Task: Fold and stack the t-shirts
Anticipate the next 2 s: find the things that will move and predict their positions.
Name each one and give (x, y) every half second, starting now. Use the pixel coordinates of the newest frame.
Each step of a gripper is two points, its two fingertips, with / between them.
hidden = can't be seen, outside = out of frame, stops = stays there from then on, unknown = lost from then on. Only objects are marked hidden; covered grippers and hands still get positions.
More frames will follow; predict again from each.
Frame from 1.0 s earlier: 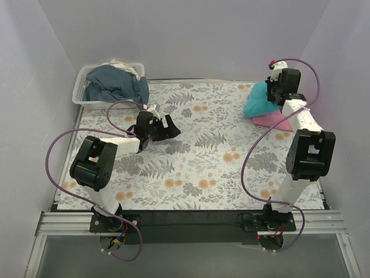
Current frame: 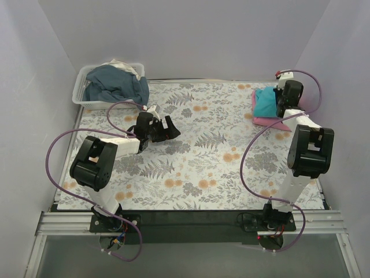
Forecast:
robot's left gripper: (166, 136)/(180, 133) (166, 137)/(180, 134) (166, 136)/(180, 133) (152, 122)/(169, 118) (135, 119)/(154, 113)
robot's right gripper: (284, 98)/(286, 98) (284, 101)/(297, 99) (278, 105)/(301, 104) (243, 112)/(265, 110) (235, 137)/(255, 136)

